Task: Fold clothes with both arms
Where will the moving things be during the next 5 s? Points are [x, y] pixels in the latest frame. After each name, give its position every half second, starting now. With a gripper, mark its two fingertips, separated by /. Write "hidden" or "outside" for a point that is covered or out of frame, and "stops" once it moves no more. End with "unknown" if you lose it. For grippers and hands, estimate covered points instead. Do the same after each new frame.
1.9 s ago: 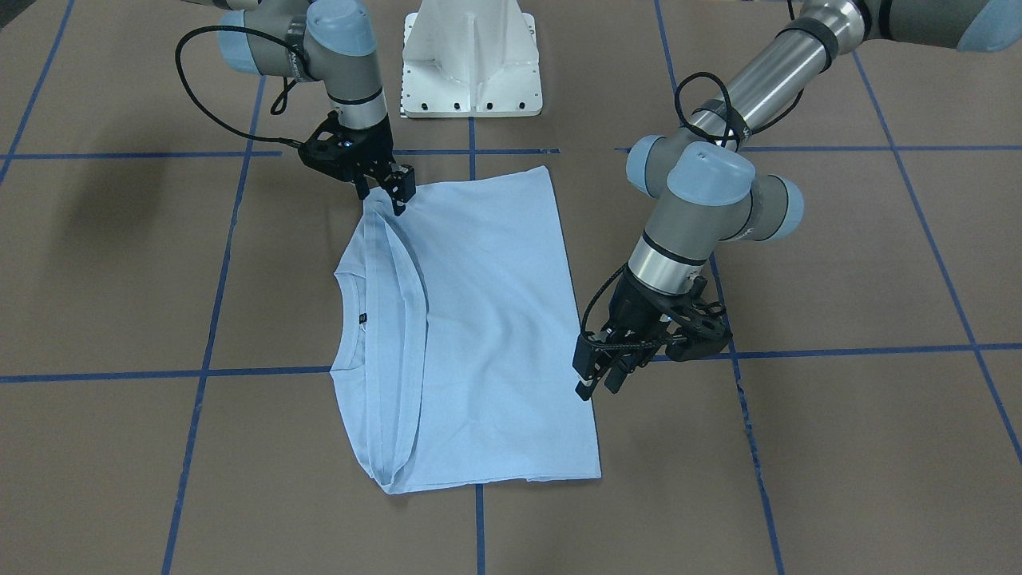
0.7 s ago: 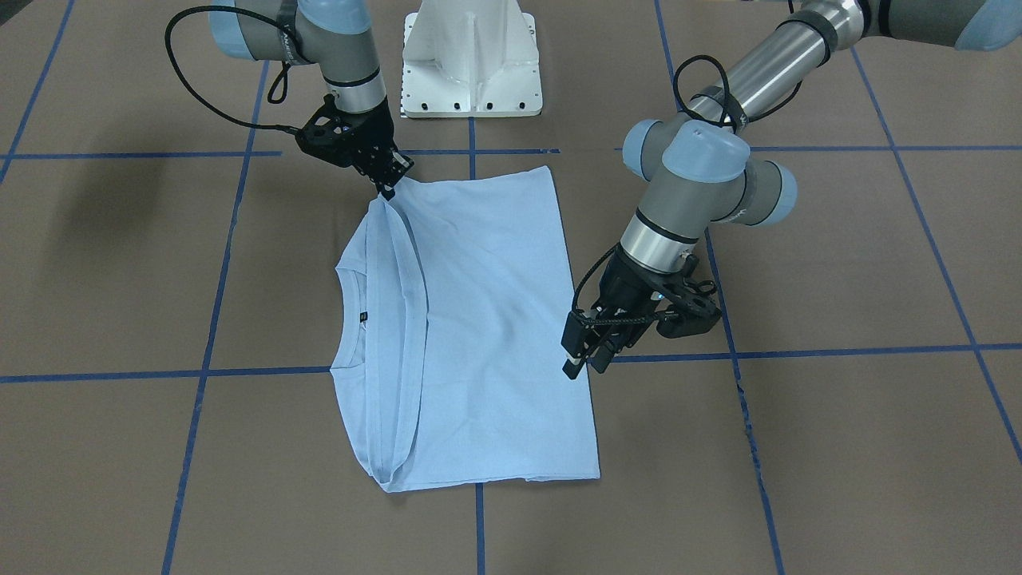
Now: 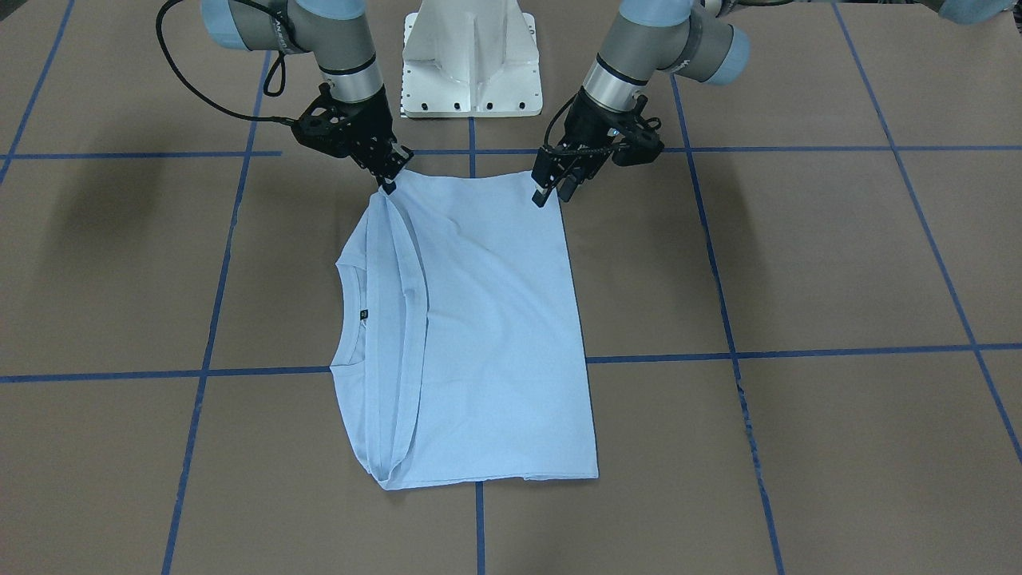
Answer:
light blue T-shirt: [470, 332] [470, 332] [470, 332] [469, 331] [467, 323] [465, 314] [463, 313] [462, 342] [464, 360] [465, 374] [465, 374]
robot's left gripper: [560, 203]/[537, 208] [559, 177]/[538, 183] [556, 179]/[540, 184] [543, 174]/[541, 175] [529, 153]/[528, 153] [522, 107]/[522, 107] [539, 177]/[538, 178] [564, 274]/[563, 274] [597, 388]/[595, 389] [664, 422]/[619, 431] [707, 352]/[653, 346]
robot's right gripper: [390, 193]/[388, 193] [389, 193]/[388, 193] [389, 193]/[388, 192] [389, 192]/[388, 192] [384, 179]/[383, 178] [363, 169]/[362, 168] [364, 258]/[363, 257] [381, 337]/[380, 336] [391, 434]/[385, 429] [346, 509]/[297, 481] [216, 489]/[157, 470]

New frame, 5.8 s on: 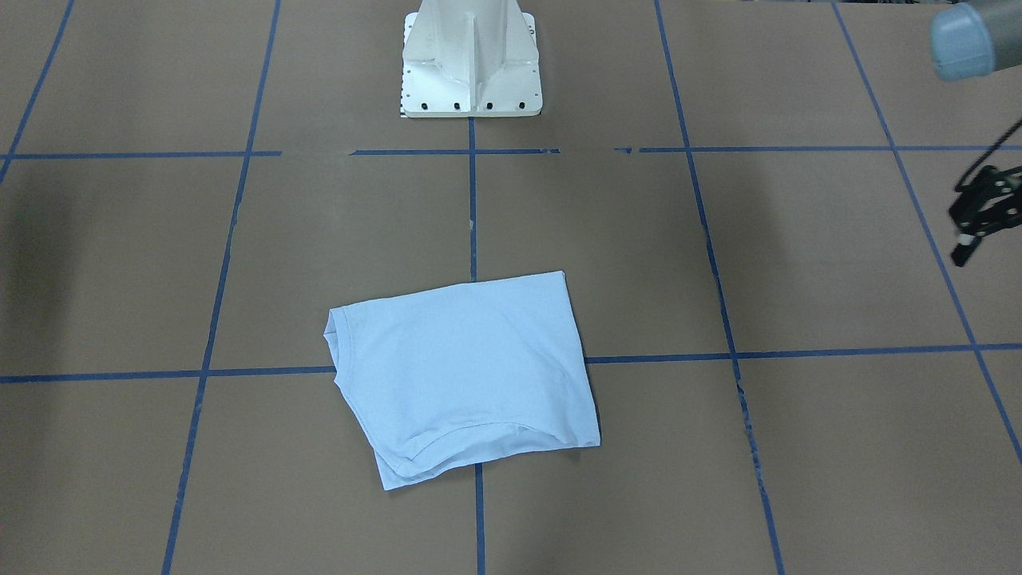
robot's left gripper: outside/[961, 262] outside outside outside/[1020, 171] outside/[1020, 173] outside stops

